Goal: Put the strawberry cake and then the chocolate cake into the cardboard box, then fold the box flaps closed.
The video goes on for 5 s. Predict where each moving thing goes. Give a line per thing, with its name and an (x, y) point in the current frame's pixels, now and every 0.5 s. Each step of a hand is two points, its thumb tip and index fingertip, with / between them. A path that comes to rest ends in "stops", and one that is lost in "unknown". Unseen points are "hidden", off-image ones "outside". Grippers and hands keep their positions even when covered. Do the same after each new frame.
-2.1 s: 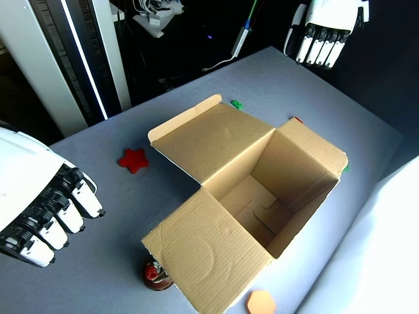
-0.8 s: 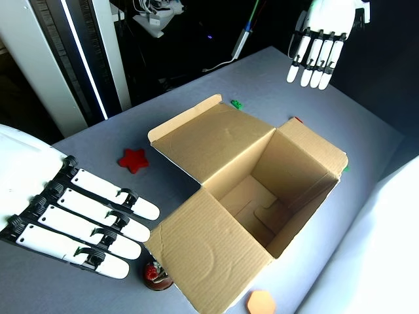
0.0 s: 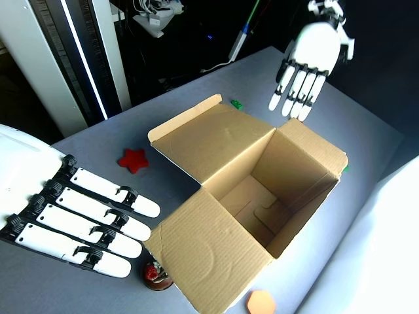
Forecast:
right robot hand: (278, 80)/(271, 109) (276, 100)/(268, 130) (279, 118)/(276, 143) (282, 132)/(279, 154) (285, 139)/(281, 161) (288, 144)/(286, 163) (288, 144)/(286, 160) (288, 137)/(286, 152) (300, 125)/(298, 140) (315, 112)/(312, 126) (329, 99)/(326, 113)

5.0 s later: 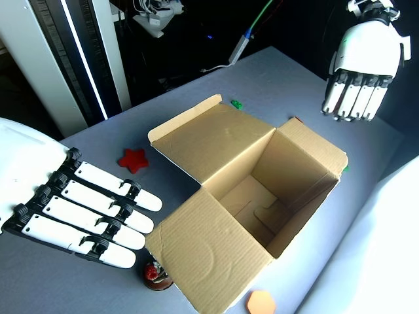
cream strawberry cake with red stripes: hidden hidden hidden hidden (242, 211) (230, 218) (226, 214) stops
brown chocolate cake with berry topping: (158, 273) (158, 273) (158, 273) (158, 273) (158, 273) (158, 273) (158, 273) (157, 271) (154, 268) (146, 272) (127, 298)
left robot hand: (78, 174)/(160, 206) (73, 182)/(156, 217) (76, 192)/(151, 236) (79, 202)/(146, 255) (83, 212)/(141, 274) (108, 226)/(157, 298) (131, 234)/(174, 299) (143, 237)/(178, 291) (146, 241)/(172, 283) (144, 251)/(162, 284) (133, 285)/(145, 313)
right robot hand: (329, 99)/(326, 113) (313, 107)/(306, 122) (295, 123)/(283, 145) (277, 140)/(259, 168) (259, 157)/(236, 191) (271, 122)/(261, 177) (274, 94)/(277, 143) (275, 80)/(285, 125) (276, 80)/(289, 122) (277, 81)/(293, 120) (278, 85)/(296, 121)

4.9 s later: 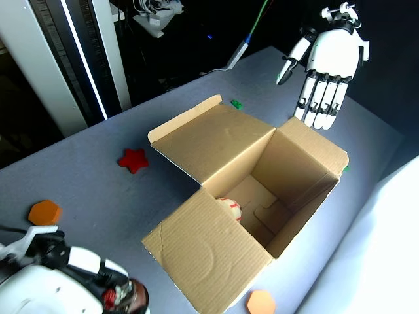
brown chocolate cake with berry topping: (127, 298) hidden hidden hidden hidden hidden hidden hidden (264, 211) stops
left robot hand: (130, 279)/(141, 313) (148, 310)/(164, 313) (199, 224)/(239, 248) (244, 148)/(284, 175) (248, 152)/(289, 175) (246, 161)/(296, 182) (231, 156)/(318, 189) (195, 169)/(278, 227) (145, 203)/(192, 294) (139, 215)/(182, 300) (140, 219)/(181, 308)
right robot hand: (278, 84)/(297, 120) (275, 89)/(293, 123) (274, 93)/(293, 125) (273, 95)/(292, 126) (272, 95)/(292, 126) (272, 96)/(291, 127) (274, 97)/(294, 128) (282, 96)/(306, 128) (293, 92)/(320, 130) (289, 97)/(313, 133) (279, 101)/(303, 133)

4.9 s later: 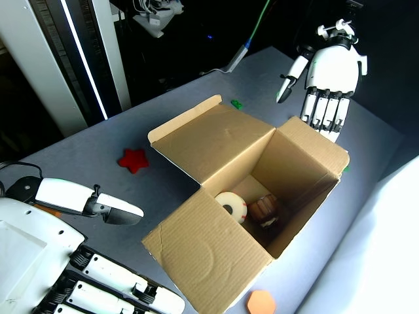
cardboard box with flaps: (244, 199) (244, 199) (240, 201) (239, 201) (240, 198) (247, 185) (248, 186) (250, 186) (248, 183) (247, 183) (246, 176)
left robot hand: (141, 215)/(183, 307) (136, 233)/(173, 311) (129, 248)/(166, 313) (138, 237)/(168, 298) (169, 214)/(203, 273) (188, 175)/(241, 236) (198, 166)/(253, 214) (207, 158)/(265, 192) (191, 169)/(249, 226) (139, 192)/(184, 275) (130, 192)/(175, 279)
right robot hand: (278, 102)/(302, 133) (281, 98)/(307, 133) (269, 100)/(285, 142) (256, 116)/(261, 161) (262, 121)/(271, 166) (275, 114)/(287, 158) (276, 103)/(288, 145) (278, 92)/(289, 131) (250, 90)/(254, 121) (229, 92)/(230, 118) (220, 80)/(224, 109)

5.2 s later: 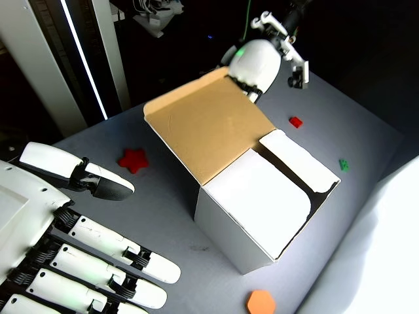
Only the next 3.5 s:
cardboard box with flaps: (245, 173) (261, 179) (270, 197) stops
left robot hand: (132, 190)/(178, 275) (136, 187)/(182, 269) (137, 185)/(184, 267) (138, 183)/(186, 264) (139, 180)/(186, 261) (138, 181)/(174, 255) (137, 183)/(145, 242) (129, 202)/(135, 240)
right robot hand: (217, 74)/(223, 105) (229, 77)/(232, 106) (250, 102)/(253, 147) (256, 121)/(262, 170) (257, 103)/(265, 149) (257, 72)/(265, 110) (247, 54)/(255, 87) (257, 49)/(263, 66)

